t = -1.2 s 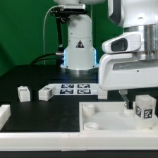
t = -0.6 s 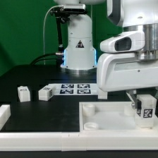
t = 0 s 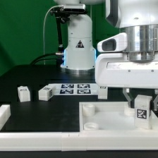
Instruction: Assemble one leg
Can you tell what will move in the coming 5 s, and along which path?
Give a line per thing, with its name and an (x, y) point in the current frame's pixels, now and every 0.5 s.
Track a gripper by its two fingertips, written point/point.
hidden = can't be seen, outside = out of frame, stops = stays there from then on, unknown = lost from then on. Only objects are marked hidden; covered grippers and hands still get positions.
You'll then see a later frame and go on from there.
gripper: (137, 108)/(151, 109) (141, 106)/(150, 109) (140, 105)/(154, 111) (131, 107)/outside (129, 109)/outside (137, 109)/(151, 108) (138, 107)/(152, 109) (141, 106)/(151, 110) (139, 105)/(155, 112) (131, 109)/outside (131, 109)/outside

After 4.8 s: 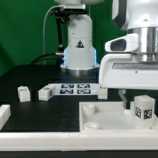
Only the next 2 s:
white table leg: (144, 112) (144, 112) (143, 112) (140, 112) (127, 111)
white square tabletop: (119, 120) (118, 120) (117, 119) (115, 119) (105, 115)
gripper: (131, 109)/outside (130, 110)/outside (137, 110)/(151, 110) (134, 109)/(148, 111) (119, 106)/(130, 110)

